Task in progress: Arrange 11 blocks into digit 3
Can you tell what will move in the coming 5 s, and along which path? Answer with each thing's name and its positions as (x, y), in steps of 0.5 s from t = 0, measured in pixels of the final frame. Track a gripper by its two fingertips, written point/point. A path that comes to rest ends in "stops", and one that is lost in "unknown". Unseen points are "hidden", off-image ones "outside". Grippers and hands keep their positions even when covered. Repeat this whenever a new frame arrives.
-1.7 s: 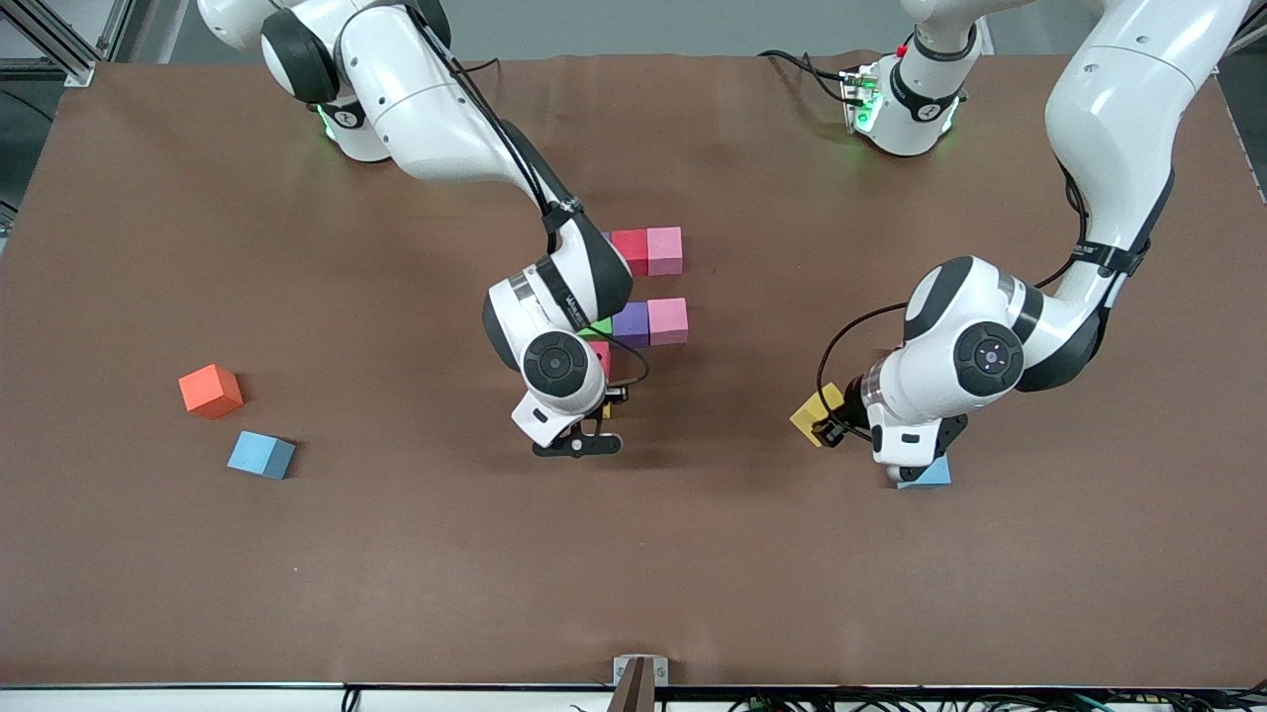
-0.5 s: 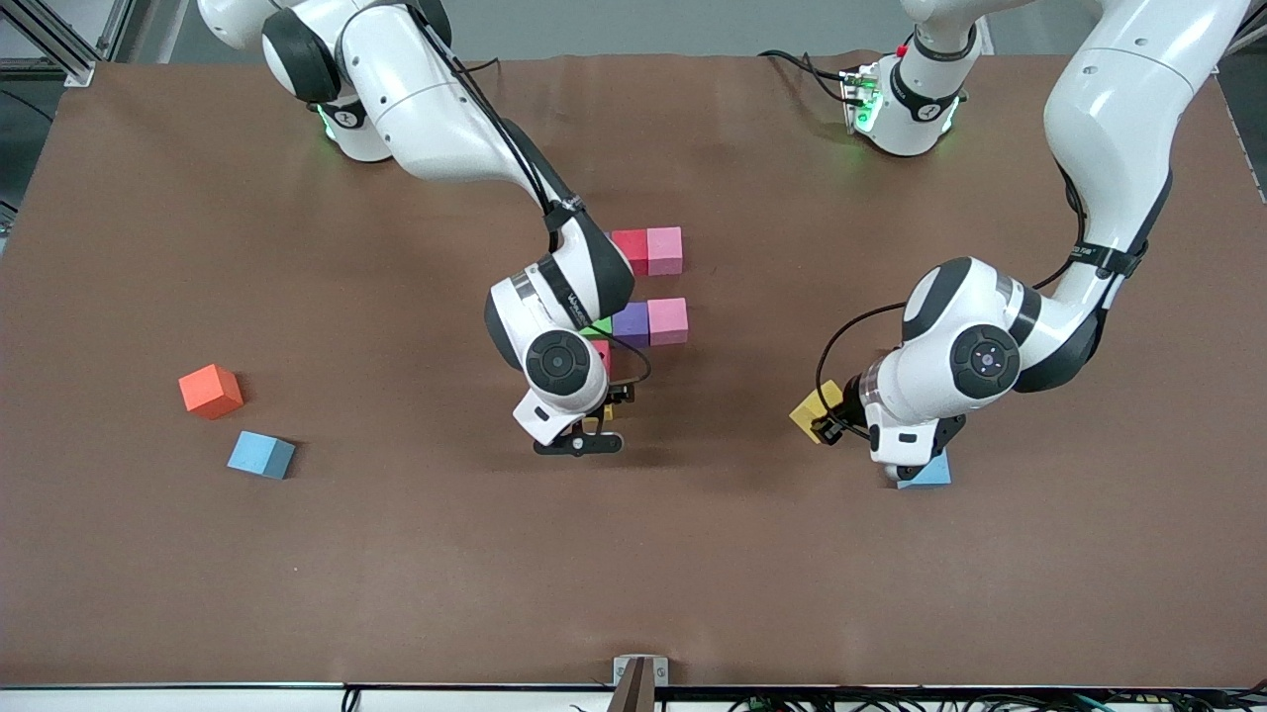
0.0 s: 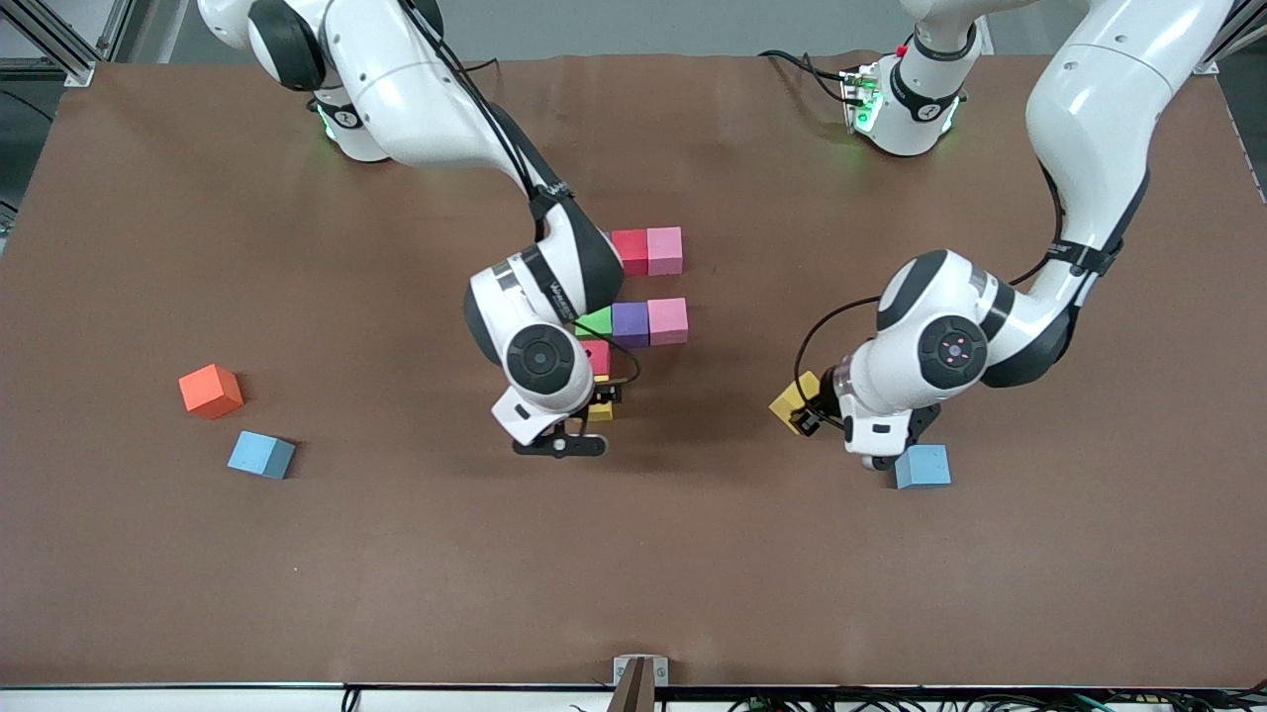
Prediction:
yellow cube: (798, 403) (730, 387) (682, 394) (651, 397) (635, 396) stops
robot's left gripper: (799, 413)/(820, 390) (739, 399)/(754, 372) (689, 407)/(691, 377) (659, 409)/(658, 379) (642, 405)/(642, 375) (642, 408)/(641, 379) (640, 409)/(639, 380) (638, 412)/(637, 374) (630, 416)/(633, 364) (701, 442)/(714, 385) (820, 492)/(852, 442)
robot's right gripper: (546, 397)/(601, 397) (404, 429)/(466, 444) (217, 414)/(282, 436) (49, 377)/(125, 391) (62, 367)/(135, 374) (45, 339)/(119, 348) (48, 325)/(122, 331) (60, 321)/(141, 322) stops

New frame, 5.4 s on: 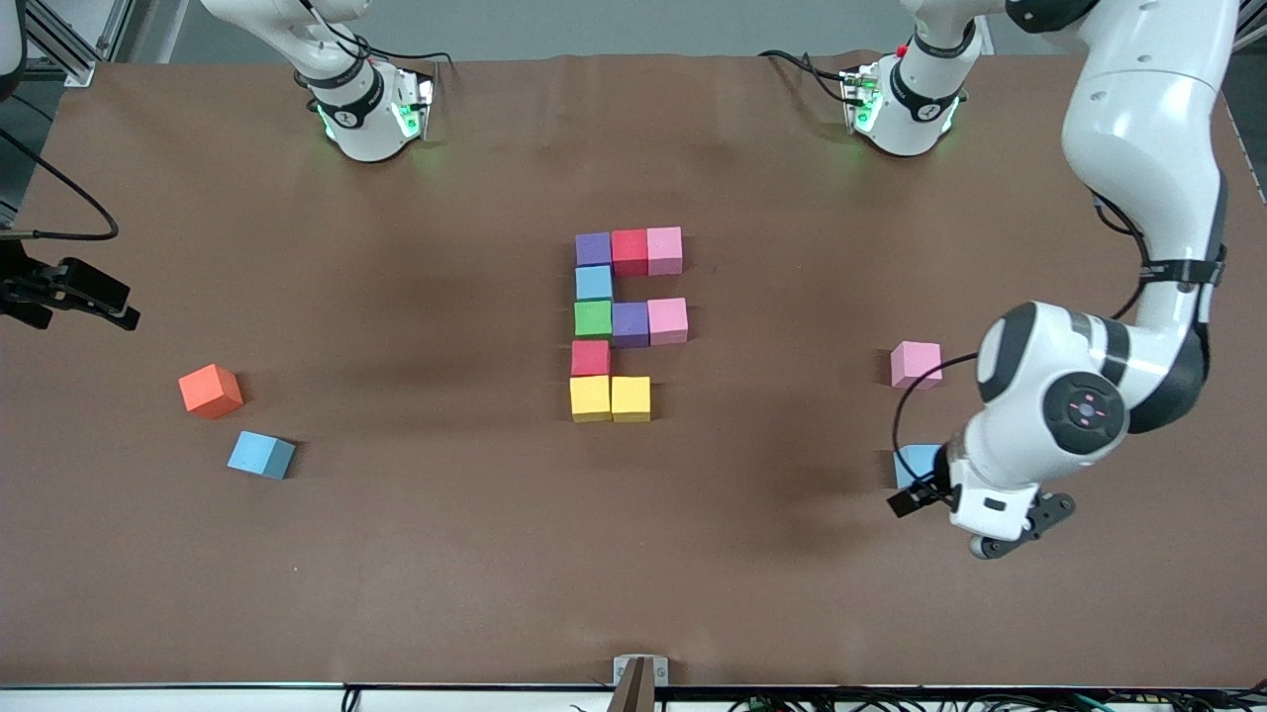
light blue cube: (921, 465) (921, 465) (921, 465) (912, 466) (870, 462) (803, 445) (758, 428) (712, 410) (689, 402) (679, 398) (674, 399)
robot's left gripper: (900, 499)/(949, 468) (907, 483)/(962, 475) (906, 473)/(960, 471) (900, 463)/(943, 461) (858, 468)/(887, 453) (800, 459)/(819, 432) (760, 445)/(762, 411) (702, 417)/(695, 385) (690, 414)/(684, 383) (682, 410)/(681, 378) (676, 416)/(674, 385)

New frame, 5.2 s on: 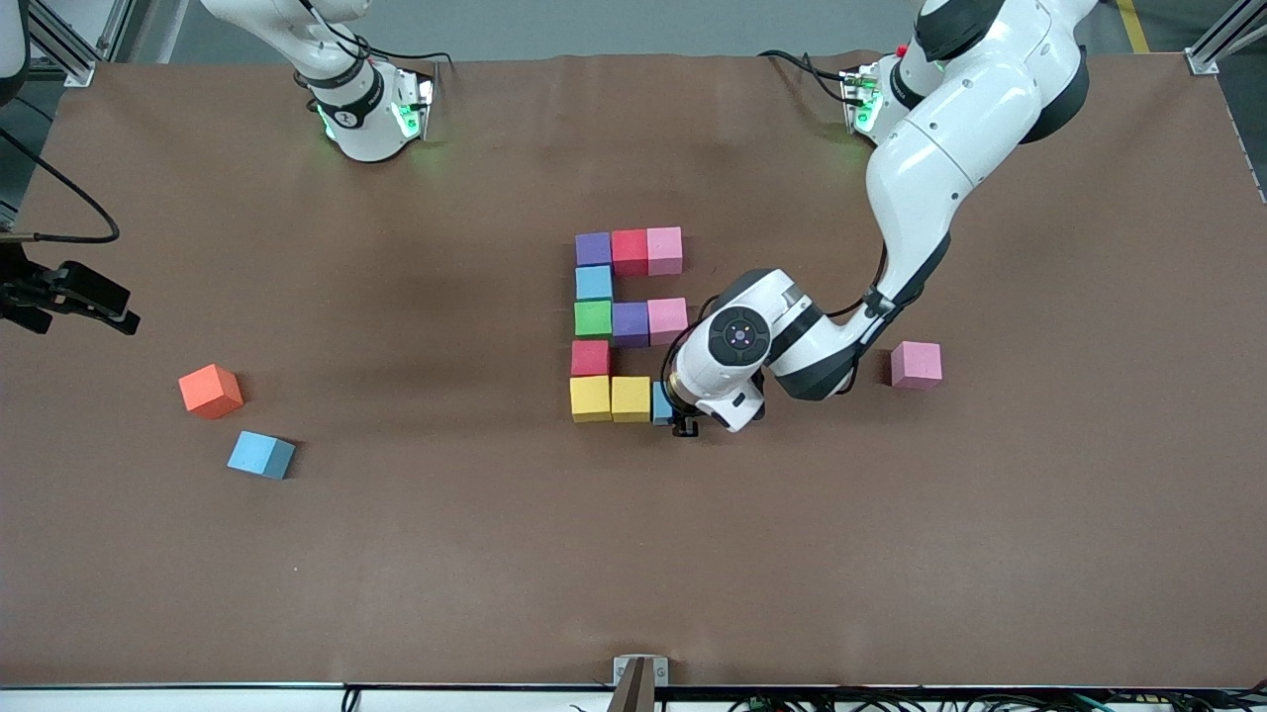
robot's left gripper: (676, 416)/(673, 385) (673, 412)/(670, 381) (675, 420)/(672, 373) (692, 429)/(688, 373) (763, 429)/(775, 369) (841, 439)/(884, 395) (887, 426)/(946, 398) (950, 405)/(1019, 385) (999, 341)/(1081, 325) (1012, 315)/(1096, 308) (1036, 260)/(1122, 257)

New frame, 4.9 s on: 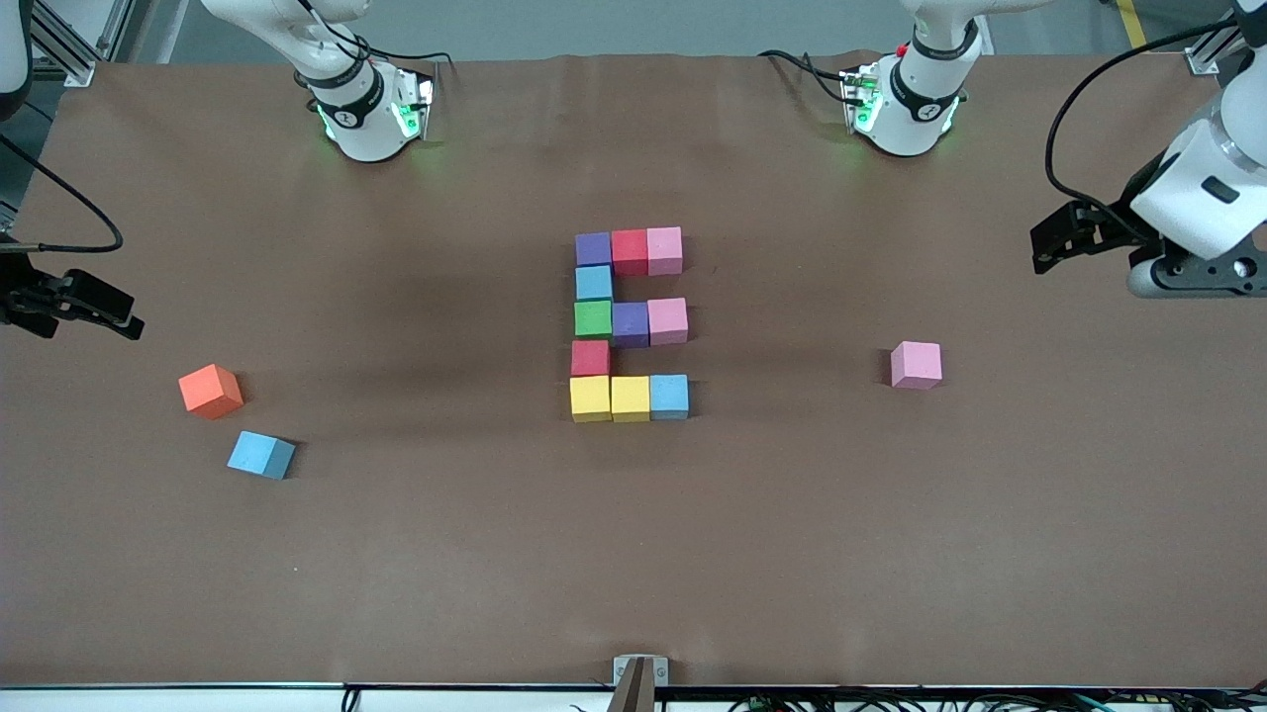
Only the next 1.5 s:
robot's left gripper: (1037, 271)/(1125, 269) (1024, 219)/(1107, 217) (1034, 210)/(1119, 210) (1042, 213)/(1126, 213)

